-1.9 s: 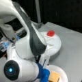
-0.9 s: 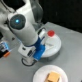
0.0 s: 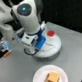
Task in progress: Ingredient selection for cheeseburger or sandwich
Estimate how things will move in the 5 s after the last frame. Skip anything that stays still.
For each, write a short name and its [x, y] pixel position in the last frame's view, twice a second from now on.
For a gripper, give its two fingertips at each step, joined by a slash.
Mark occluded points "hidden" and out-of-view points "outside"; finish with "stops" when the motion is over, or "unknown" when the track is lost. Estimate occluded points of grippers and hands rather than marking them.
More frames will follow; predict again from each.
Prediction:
gripper: [36, 49]/[43, 40] [37, 46]/[43, 38] [37, 43]/[44, 36] [38, 43]/[44, 36] [40, 42]/[46, 35] [39, 44]/[45, 38] [39, 45]/[44, 38] [39, 45]/[45, 39] [40, 46]/[46, 40] [41, 47]/[46, 40] [41, 47]/[45, 40]

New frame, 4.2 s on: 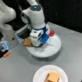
brown bread slice: [29, 43] [29, 43] [29, 43] [29, 45] [29, 47] [31, 49] [32, 50] [33, 51] [34, 51] stops
red tomato slice: [51, 33] [50, 33] [50, 33] [48, 33] [45, 33] hidden hidden [38, 34] stops
green lettuce leaf: hidden hidden hidden [35, 36] [32, 37] [30, 40] [30, 41] [29, 42] [29, 42] stops
gripper: [41, 46]/[46, 40] [41, 47]/[45, 40] [42, 47]/[45, 40] [42, 47]/[45, 40] [44, 47]/[44, 40] [46, 47]/[43, 41] [47, 46]/[42, 41] [47, 46]/[42, 41] stops

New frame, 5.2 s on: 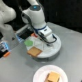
gripper: [48, 45]/[42, 41] [46, 47]/[42, 41] [45, 47]/[42, 41] [45, 47]/[42, 41] [45, 47]/[42, 40] [46, 46]/[43, 40] [46, 45]/[43, 38] [45, 43]/[45, 36] [41, 40]/[45, 33] [37, 42]/[43, 35] [33, 46]/[41, 37]

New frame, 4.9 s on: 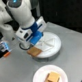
gripper: [34, 45]/[42, 36] [29, 49]/[37, 39] [24, 52]/[30, 42] [24, 54]/[29, 44] [25, 57]/[29, 46] [26, 57]/[27, 47] [27, 59]/[27, 49] [30, 58]/[29, 48] [32, 57]/[31, 48] [32, 57]/[32, 47] [32, 56]/[32, 47]

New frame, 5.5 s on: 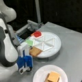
brown bread slice: [34, 52] [34, 51] [34, 51] [33, 51] [32, 51] [32, 54] [35, 57] [39, 61] [43, 64] [50, 68] [51, 72]
gripper: [32, 56]/[32, 47] [31, 53]/[31, 51] [31, 53]/[31, 51] [29, 53]/[29, 51] [28, 53]/[28, 51] [28, 55]/[28, 53] [28, 60]/[29, 58] [32, 62]/[33, 60] [38, 64]/[39, 62] [45, 68]/[46, 66] [46, 71]/[47, 69]

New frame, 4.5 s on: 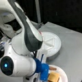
brown bread slice: [50, 68] [51, 72] [53, 76] [54, 78] [55, 77] [55, 77] [55, 77] [55, 76] [54, 73] stops
gripper: [45, 68]/[46, 66] [46, 71]/[47, 69] [48, 74]/[48, 72] [49, 77]/[50, 74] [50, 75]/[51, 73] [50, 75]/[51, 73] [50, 75]/[51, 73] [50, 76]/[51, 73] [48, 81]/[51, 69] outside/[49, 69] [40, 81]/[44, 67]

